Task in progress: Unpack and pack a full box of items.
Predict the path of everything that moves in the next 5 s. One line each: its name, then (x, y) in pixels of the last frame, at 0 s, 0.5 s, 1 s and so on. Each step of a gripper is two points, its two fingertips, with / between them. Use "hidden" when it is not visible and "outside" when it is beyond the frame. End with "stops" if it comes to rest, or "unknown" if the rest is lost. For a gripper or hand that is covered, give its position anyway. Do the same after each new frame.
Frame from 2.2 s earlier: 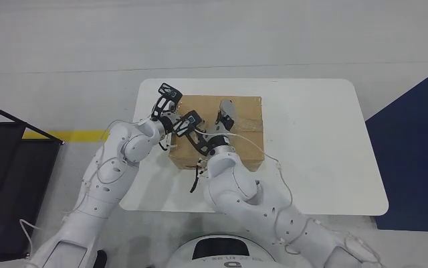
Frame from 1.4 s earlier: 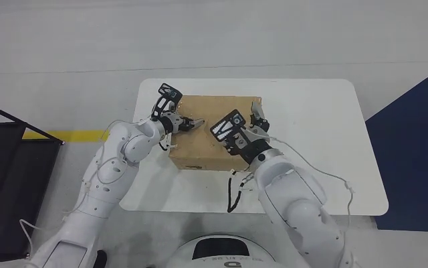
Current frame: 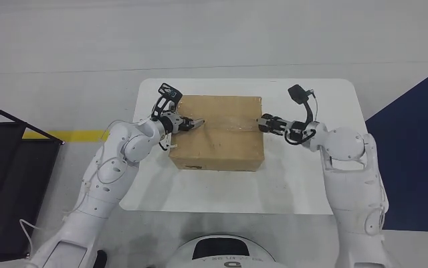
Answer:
robot's left gripper: (176, 105)/(205, 122) (176, 105)/(205, 122) (176, 105)/(205, 122) (176, 105)/(205, 122) (176, 105)/(205, 122) (175, 97)/(204, 114) (182, 108)/(213, 129) (154, 98)/(188, 110) (142, 102)/(170, 108) (143, 116)/(156, 114) (160, 127)/(164, 122)
robot's right gripper: (258, 119)/(258, 119) (256, 122)/(256, 122) (249, 122)/(249, 122) (254, 126)/(255, 126) (248, 125)/(248, 125) stops

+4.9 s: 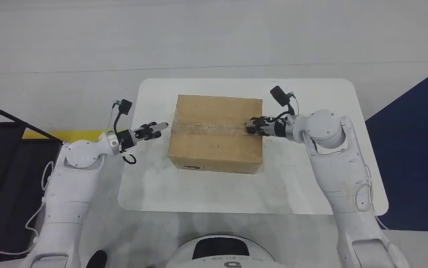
robot's left gripper: (159, 128)/(166, 124) (163, 126)/(165, 120) (165, 122)/(165, 121) (161, 117)/(161, 117) (162, 118)/(162, 118) (166, 120)/(166, 119) (160, 127)/(165, 116) (155, 108)/(153, 103) (176, 116)/(177, 106) stops

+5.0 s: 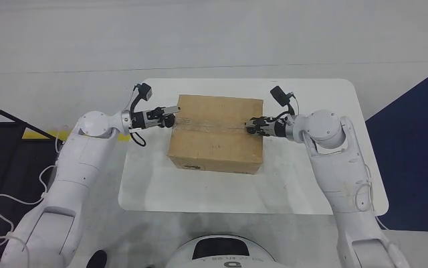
robot's left gripper: (176, 119)/(178, 107) (176, 119)/(178, 107) (176, 119)/(178, 107) (176, 119)/(178, 107) (176, 119)/(178, 107) (176, 119)/(178, 107) (176, 119)/(178, 107) (176, 119)/(178, 107) (176, 119)/(178, 107) (176, 119)/(178, 107) (172, 111)/(172, 99)
robot's right gripper: (246, 125)/(247, 125) (229, 123)/(229, 123) (212, 124)/(212, 124) (198, 124)/(198, 124) (184, 122)/(184, 122) (176, 124)/(176, 124) (178, 121)/(179, 121) (194, 122)/(194, 122) (215, 125)/(215, 125) (245, 126)/(245, 126) (281, 109)/(281, 109)

